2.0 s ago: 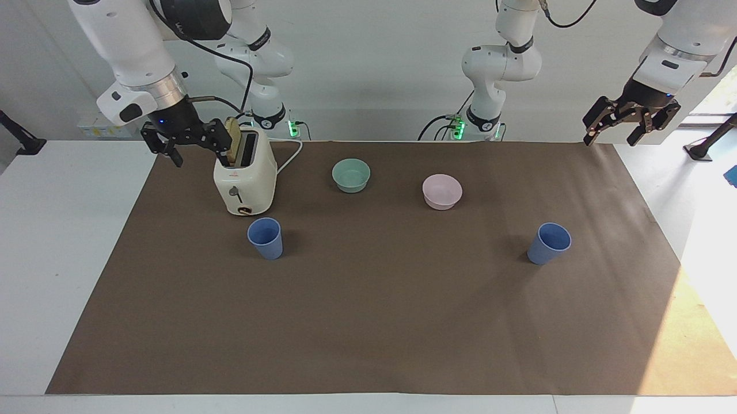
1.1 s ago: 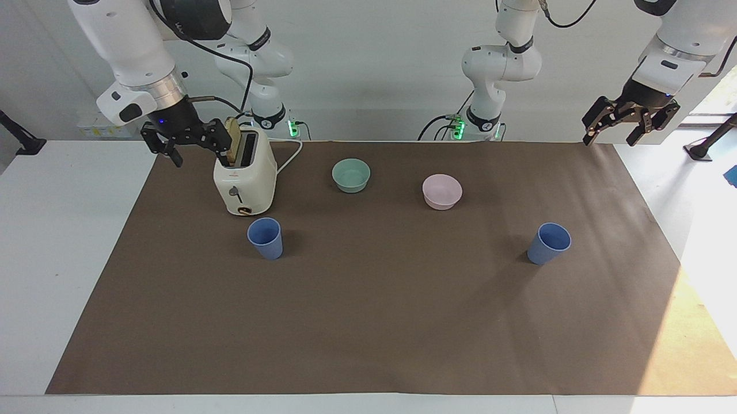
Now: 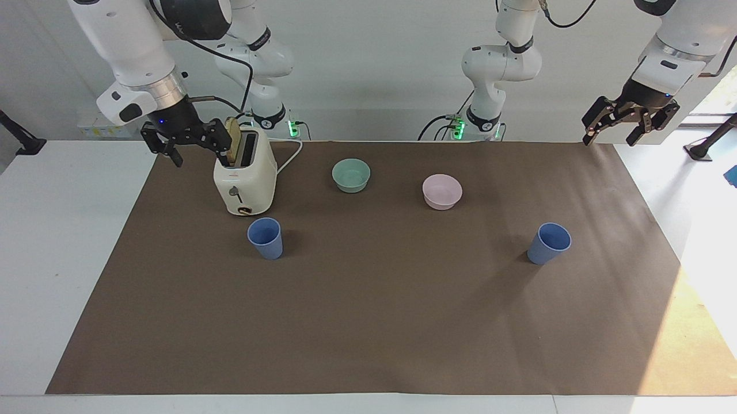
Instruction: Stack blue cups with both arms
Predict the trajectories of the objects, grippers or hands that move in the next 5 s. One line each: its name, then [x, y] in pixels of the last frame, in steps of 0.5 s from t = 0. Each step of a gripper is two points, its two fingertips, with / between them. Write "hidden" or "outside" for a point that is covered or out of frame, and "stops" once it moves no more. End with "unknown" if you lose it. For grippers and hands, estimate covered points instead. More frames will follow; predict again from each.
robot's left gripper: [589, 143]/[630, 142] [589, 143]/[630, 143] [589, 143]/[630, 143] [590, 144]/[631, 143] [590, 160]/[630, 160] [582, 186]/[621, 187] [570, 217]/[606, 218] [560, 240]/[592, 241] [554, 245]/[575, 245] [562, 246]/[564, 246] [559, 248]/[560, 248]

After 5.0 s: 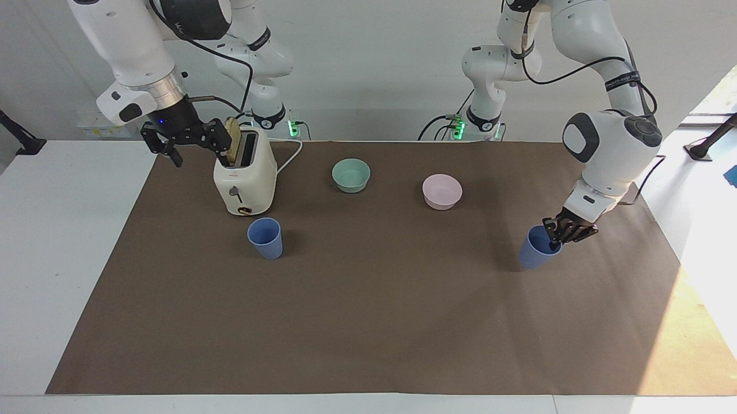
blue cup: [539, 246] [471, 245] [404, 234] [398, 233] stops
blue cup: [265, 238] [265, 238] [265, 238] [265, 238] [265, 238] [265, 238] [265, 238] [265, 237] [266, 235] [289, 226] [349, 207]
robot's left gripper: [555, 248]/[557, 248] [484, 248]/[486, 248] [415, 237]/[416, 237] [405, 234]/[421, 237] [438, 233]/[472, 238] [536, 203]/[573, 208] [586, 176]/[626, 179] [600, 159]/[641, 161] stops
robot's right gripper: [181, 164]/[223, 162] [181, 164]/[223, 162] [181, 164]/[223, 162] [181, 164]/[223, 162] [202, 191]/[242, 189] [221, 223]/[256, 221] [227, 228]/[261, 227] [238, 233]/[258, 232] [248, 234]/[249, 234] [264, 223]/[266, 223] [333, 200]/[335, 200]

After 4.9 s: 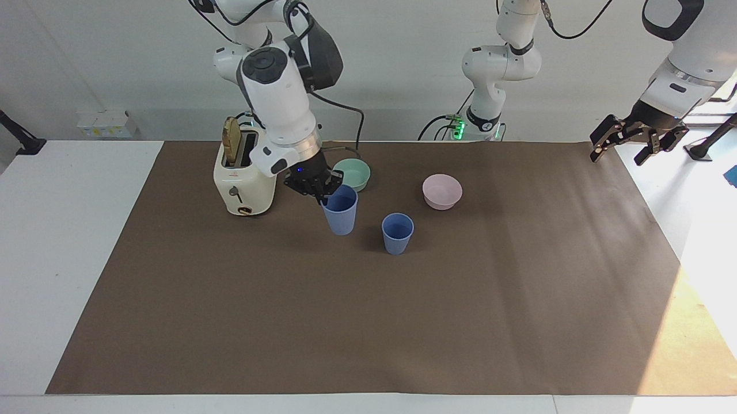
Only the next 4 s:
blue cup: [340, 209] [385, 198] [401, 201] [400, 211] [399, 218] [398, 229] stops
robot's right gripper: [320, 203]/[322, 203] [367, 190]/[370, 190] [384, 195]/[387, 195] [384, 206]/[386, 206] [383, 209]/[385, 209] [368, 207]/[396, 209] [301, 189]/[340, 191] [218, 153]/[263, 152] [186, 145]/[230, 144]

